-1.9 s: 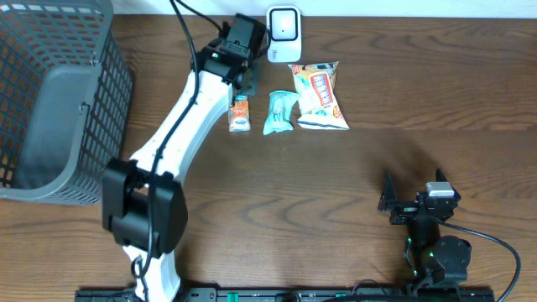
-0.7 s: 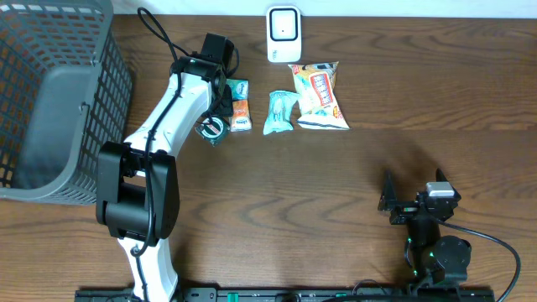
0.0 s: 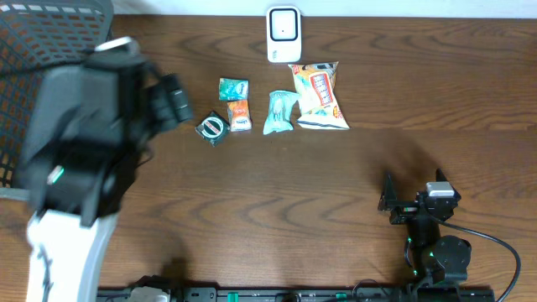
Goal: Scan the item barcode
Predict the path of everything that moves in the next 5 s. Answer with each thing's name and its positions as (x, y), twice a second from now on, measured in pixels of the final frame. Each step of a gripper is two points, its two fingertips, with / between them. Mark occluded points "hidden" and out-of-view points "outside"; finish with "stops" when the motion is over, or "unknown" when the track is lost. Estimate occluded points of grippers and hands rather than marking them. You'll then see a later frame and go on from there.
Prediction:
robot's left gripper: (124, 94)/(178, 79) (50, 142)/(97, 103) (71, 146)/(114, 109) (77, 143)/(119, 107) stops
robot's right gripper: (387, 172)/(433, 170) (387, 172)/(433, 170) (387, 172)/(433, 170) (387, 172)/(433, 170) (387, 172)/(433, 170) (388, 172)/(434, 170) (386, 171)/(433, 167) (390, 190)/(436, 162) (393, 148)/(453, 111) (329, 106)/(358, 55) (293, 79)/(329, 40)

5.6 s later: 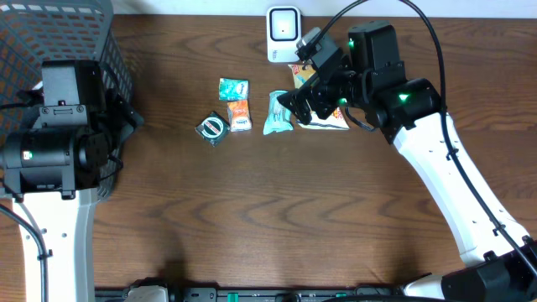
yellow snack bag: (320, 96) (320, 96) (320, 96) (322, 98) (334, 104) (346, 113) (347, 114) (350, 121) (353, 127) (355, 128) (357, 129)
robot's right gripper: (279, 99)/(309, 70) (276, 102)/(306, 74) (292, 96)/(318, 86) (308, 97)/(326, 92) (345, 117)/(361, 114) (341, 94)/(373, 91) (340, 75)/(340, 75) (338, 102)/(338, 102) (355, 98)/(366, 97) (362, 133)/(371, 134) (348, 107)/(368, 108)

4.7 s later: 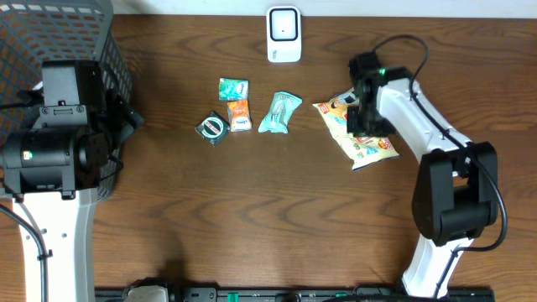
yellow snack bag: (357, 129) (357, 129) (352, 128) (341, 120) (335, 117) (333, 120) stops
robot's right gripper: (361, 131)/(373, 131) (340, 114)/(358, 115) (321, 83)/(340, 84) (343, 149)/(359, 149) (309, 87)/(329, 88) (331, 131)/(343, 131) (326, 94)/(349, 96) (318, 108)/(353, 111) (337, 99)/(345, 100) (336, 130)/(349, 130) (318, 148)/(339, 147)

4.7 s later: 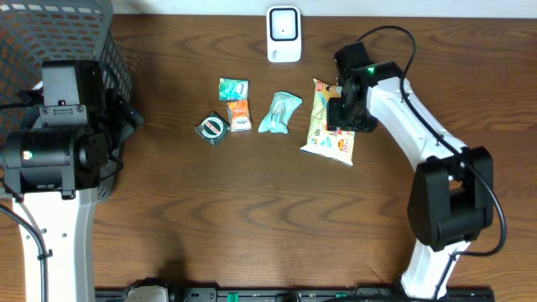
yellow snack bag: (333, 122) (333, 123) (333, 123) (334, 122) (333, 122) (334, 119) (340, 110) (331, 105) (335, 130) (339, 133) (339, 133)
robot's right gripper: (331, 126)/(352, 127) (317, 158)/(335, 156) (315, 88)/(339, 87) (316, 105)/(344, 102) (307, 108)/(339, 102) (323, 130)/(340, 122) (336, 117)/(337, 117) (319, 118)/(319, 118) (350, 130)/(366, 141) (351, 120)/(351, 120) (337, 145)/(337, 145)

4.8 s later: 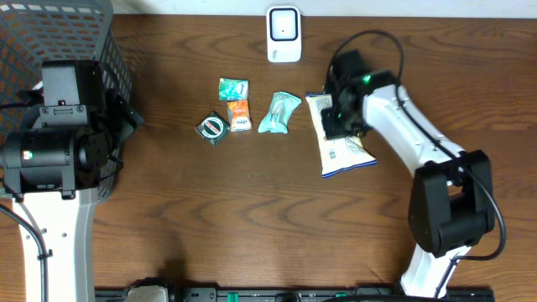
robot's right gripper: (335, 132)/(335, 132) (339, 123)/(344, 122) (348, 149)/(351, 148) (340, 100)/(357, 101) (324, 104)/(345, 104) (340, 79)/(376, 79) (344, 117)/(383, 117) (357, 112)/(390, 119) (356, 127)/(388, 129) (338, 137)/(350, 140) (338, 140)/(338, 140)

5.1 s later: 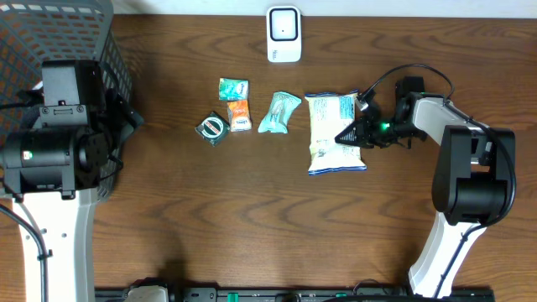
yellow snack bag: (335, 133) (340, 91) (310, 77) (298, 82) (292, 85) (290, 86) (291, 85) (291, 85) (338, 106) (371, 118) (365, 130)
robot's right gripper: (338, 139)/(338, 139) (341, 100)/(341, 100) (312, 90)/(312, 90) (298, 94)/(298, 94) (293, 96)/(293, 96) (294, 96)/(294, 96) (294, 96)/(294, 96) (294, 96)/(294, 96) (314, 110)/(314, 110) (372, 121)/(372, 121) (374, 132)/(376, 132)

